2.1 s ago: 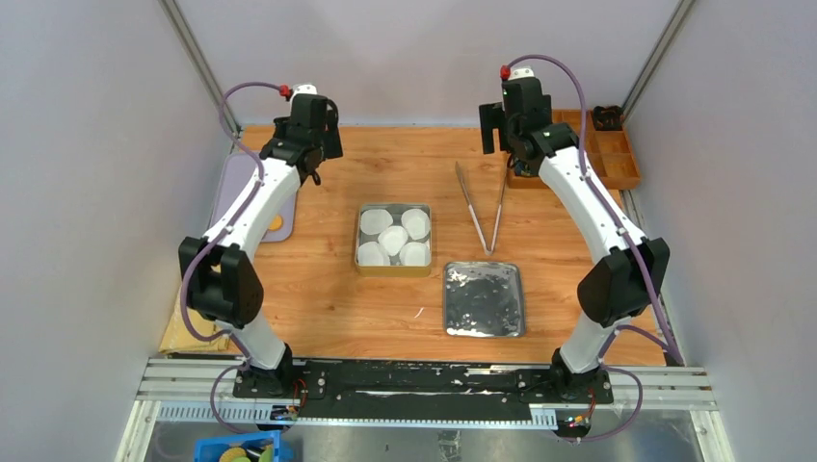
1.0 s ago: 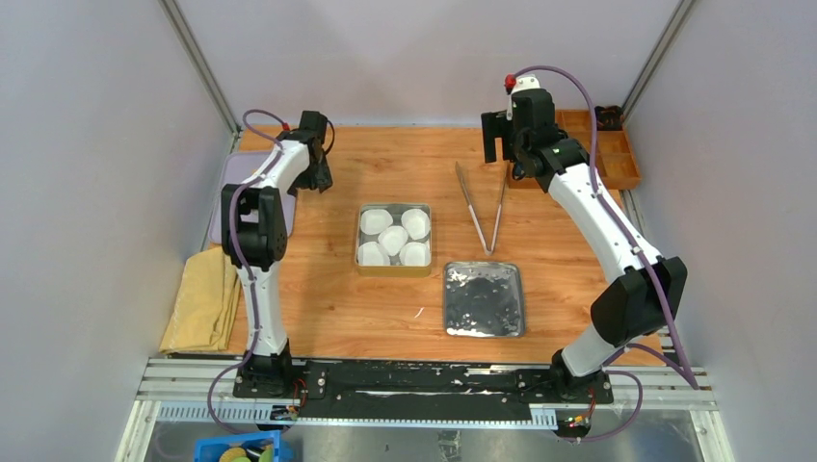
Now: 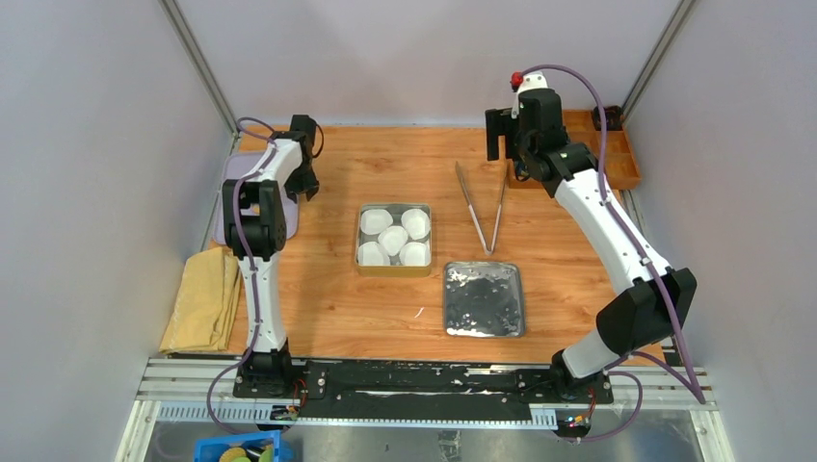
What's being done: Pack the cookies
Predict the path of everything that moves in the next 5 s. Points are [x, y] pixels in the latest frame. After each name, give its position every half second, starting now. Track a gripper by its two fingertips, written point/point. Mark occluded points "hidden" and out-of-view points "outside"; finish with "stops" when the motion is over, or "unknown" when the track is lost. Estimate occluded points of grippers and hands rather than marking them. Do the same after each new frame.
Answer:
lavender tray: [259, 198] [271, 197] [330, 186] [347, 187] [349, 191] [347, 197] stops
square tin with paper cups: [393, 239] [393, 239] [398, 240] [406, 243] [409, 249] [407, 256] stops
metal tongs: [484, 207] [484, 207] [484, 207] [484, 207] [484, 207] [484, 207] [484, 207] [484, 207] [482, 197] [482, 176] [476, 163]
round orange cookie: hidden hidden [336, 194] [352, 195] [354, 200] [350, 207] [349, 208] stops
round orange cookie: hidden [295, 218] [349, 211] [361, 215] [362, 220] [357, 227] [355, 228] stops
robot's left gripper: [296, 202]/[307, 199] [312, 199]/[313, 199] [369, 194]/[370, 194] [386, 204]/[387, 204] [386, 210]/[387, 210] [383, 218]/[384, 218] [372, 219]/[380, 221] [360, 178]/[370, 180] [353, 182]/[363, 184] [357, 181]/[367, 183] [359, 176]/[369, 178]
robot's right gripper: [494, 143]/[534, 137] [494, 140]/[534, 136] [496, 142]/[535, 138] [492, 149]/[530, 145] [484, 166]/[519, 162] [479, 186]/[513, 183] [475, 217]/[509, 214] [468, 221]/[501, 218] [477, 217]/[492, 216] [475, 180]/[492, 178] [476, 184]/[496, 181]

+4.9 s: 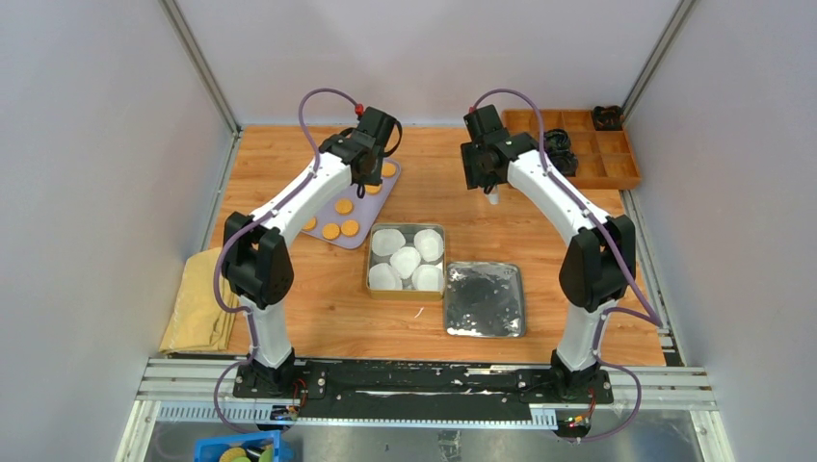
metal tongs: [479, 163] [462, 161] [416, 180] [397, 201] [392, 203] [394, 199] [394, 195] [393, 200] stops
robot's left gripper: [359, 178]/[369, 179] [351, 177]/[362, 178] [319, 167]/[339, 164] stops
robot's right gripper: [476, 184]/[496, 181] [456, 172]/[476, 167] [408, 196]/[425, 189] [390, 215]/[406, 207] [392, 216]/[408, 208] [391, 218]/[405, 211] [392, 195]/[406, 189] [396, 212]/[407, 206] [394, 222]/[406, 216] [387, 216]/[403, 209] [390, 215]/[402, 210]

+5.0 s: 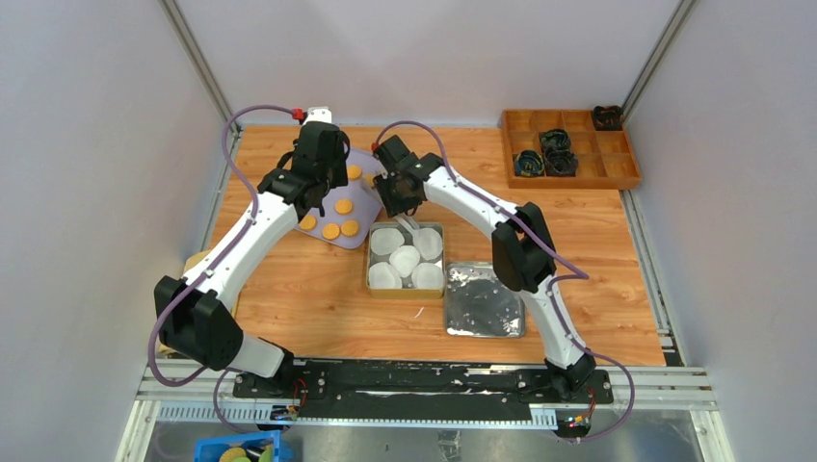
metal tongs: [391, 203] [424, 216] [451, 249] [465, 296] [465, 300] [460, 298] [450, 290] [421, 268] [397, 245] [375, 224] [371, 221]
round orange cookie: [371, 180] [400, 192] [419, 224] [429, 272] stops
robot's left gripper: [317, 172]/[338, 170] [319, 172]/[340, 170] [328, 174]/[348, 173] [333, 180]/[352, 178] [333, 180]/[353, 178] [332, 180]/[355, 177] [330, 178]/[355, 176] [322, 171]/[347, 168] [288, 153]/[318, 146] [278, 150]/[309, 142] [277, 153]/[308, 146]
robot's right gripper: [390, 216]/[402, 210] [414, 205]/[427, 199] [449, 263]/[463, 255] [458, 306]/[472, 297] [460, 309]/[474, 300] [456, 305]/[470, 296] [454, 304]/[469, 294] [430, 276]/[444, 267] [390, 255]/[401, 246] [372, 230]/[384, 221] [370, 235]/[383, 226]

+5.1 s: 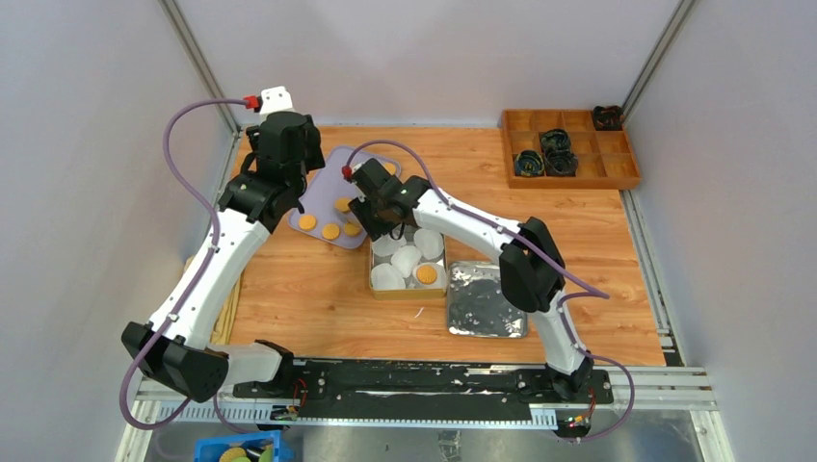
metal tongs: [371, 221] [369, 222] [378, 212] [399, 213] [424, 266] [425, 287] [419, 291] [421, 291] [423, 291] [408, 258] [394, 225]
round orange cookie: [343, 204] [343, 202] [352, 194] [368, 194] [391, 246] [392, 270] [384, 273] [389, 274] stops
robot's left gripper: [277, 153]/[308, 146] [276, 153]/[307, 145] [278, 154]/[309, 147] [278, 152]/[310, 144] [289, 152]/[319, 145] stops
robot's right gripper: [372, 234]/[385, 224] [367, 228]/[380, 219] [372, 224]/[383, 216] [400, 216]/[413, 207] [427, 281]/[439, 270] [428, 299]/[440, 289] [419, 301]/[430, 290] [421, 301]/[433, 290] [419, 300]/[433, 287] [413, 275]/[428, 262] [395, 229]/[409, 219]

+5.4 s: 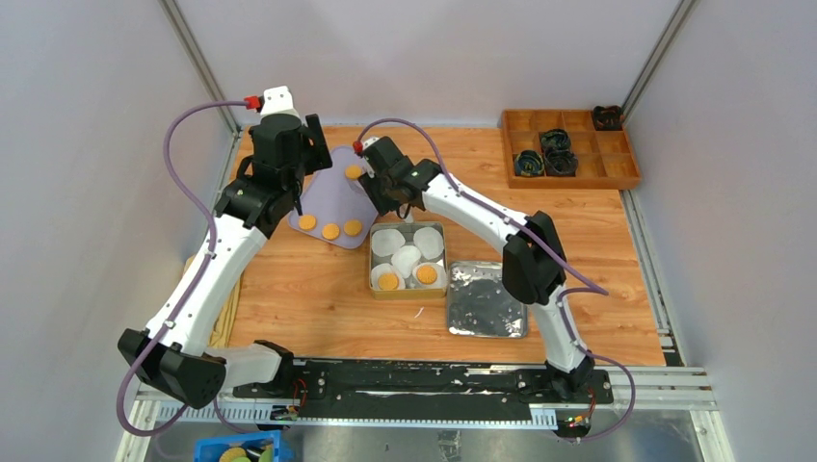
metal tongs: [382, 195] [380, 196] [381, 194] [387, 187] [421, 201] [429, 264] [439, 275] [439, 278] [431, 257] [420, 230] [407, 193]
round orange cookie: [354, 171] [354, 171] [357, 174] [361, 167] [392, 174] [397, 241] [408, 252] [410, 256] stops
robot's left gripper: [286, 151]/[320, 144] [285, 151]/[319, 144] [283, 151]/[318, 144] [285, 151]/[319, 144] [292, 151]/[325, 144] [300, 155]/[333, 148] stops
robot's right gripper: [380, 206]/[393, 198] [378, 207]/[392, 199] [375, 206]/[387, 200] [384, 194]/[396, 187] [419, 211]/[432, 204] [430, 273]/[443, 264] [439, 284]/[452, 274] [436, 287]/[449, 278] [432, 281]/[445, 272] [418, 235]/[432, 226] [406, 203]/[419, 196]

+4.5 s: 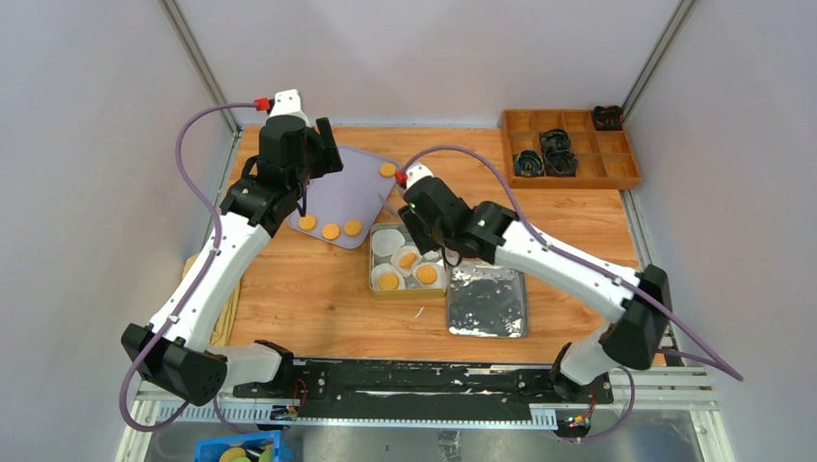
metal tongs: [420, 230] [407, 193] [405, 186] [407, 190] [408, 190] [410, 190] [439, 205] [459, 267] [461, 266] [459, 259] [452, 244]
round orange cookie: [387, 168] [387, 168] [387, 168] [387, 168] [389, 171] [392, 175] [409, 176] [428, 241] [434, 248] stops
robot's right gripper: [418, 236]/[433, 227] [406, 203]/[419, 196] [403, 195]/[416, 189] [404, 198]/[418, 192] [408, 200]/[420, 194] [406, 200]/[418, 195] [436, 205]/[450, 199] [454, 274]/[467, 267] [458, 276]/[471, 269] [455, 273]/[470, 266] [439, 251]/[453, 244]

